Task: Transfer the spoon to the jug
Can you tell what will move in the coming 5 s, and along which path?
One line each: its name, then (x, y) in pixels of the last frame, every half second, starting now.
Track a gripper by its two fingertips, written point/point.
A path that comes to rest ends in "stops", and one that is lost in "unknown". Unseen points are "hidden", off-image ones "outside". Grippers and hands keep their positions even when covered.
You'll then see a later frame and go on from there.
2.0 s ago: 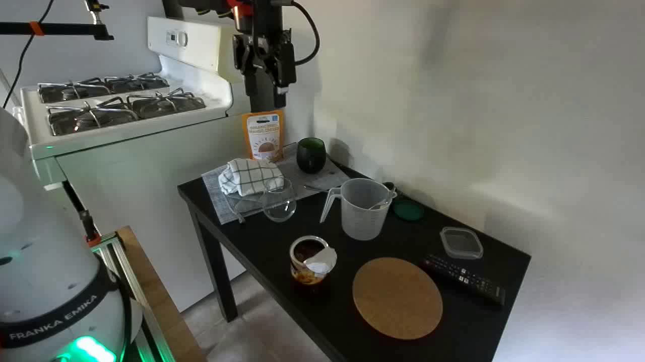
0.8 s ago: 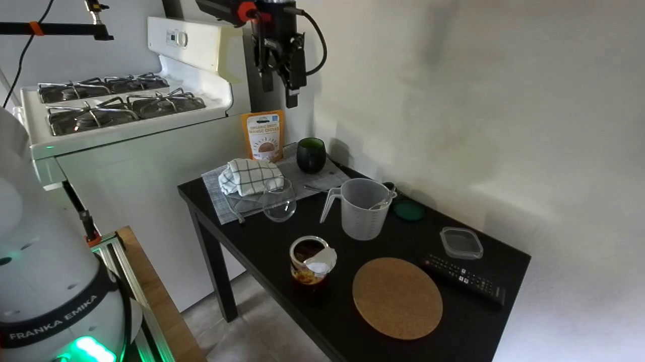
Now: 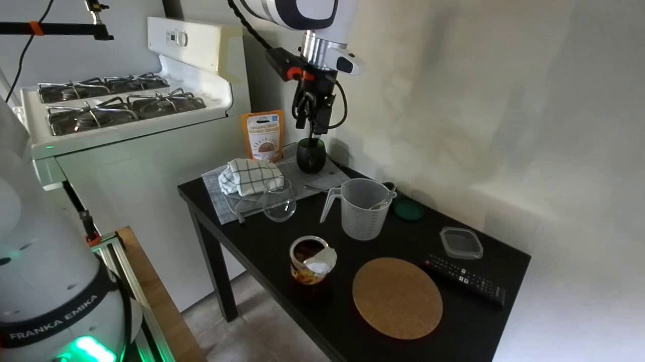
metal spoon: (329, 190) (329, 190) (329, 190) (329, 190) (329, 190) (329, 190) (329, 190) (332, 187) (332, 183) (332, 178) (343, 167)
gripper: (313, 147)/(301, 130) (310, 141)/(308, 122) (322, 161)/(329, 141) (327, 182)/(340, 166) (325, 193)/(340, 181) (321, 194)/(335, 186) (326, 194)/(336, 190) (331, 192)/(333, 191) (331, 185)/(332, 184) (333, 181)/(334, 181) (344, 168)/(345, 168)

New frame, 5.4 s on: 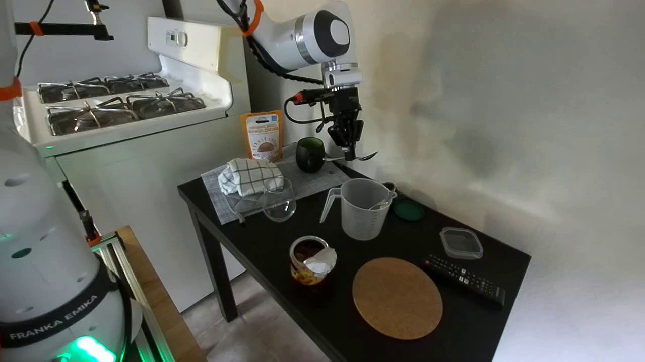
metal spoon: (352, 158) (362, 155) (365, 170) (371, 181) (381, 173) (386, 169) (384, 173) (380, 181) (373, 193) (370, 198) (370, 198)
gripper: (351, 160)/(352, 160) (362, 156)/(364, 155) (367, 174)/(369, 173) (366, 186)/(368, 186) (369, 183)/(371, 183) (394, 166)/(395, 166) (396, 166)/(396, 166) (379, 180)/(380, 180) (374, 190)/(374, 190) (374, 191)/(374, 190) (377, 185)/(375, 184)

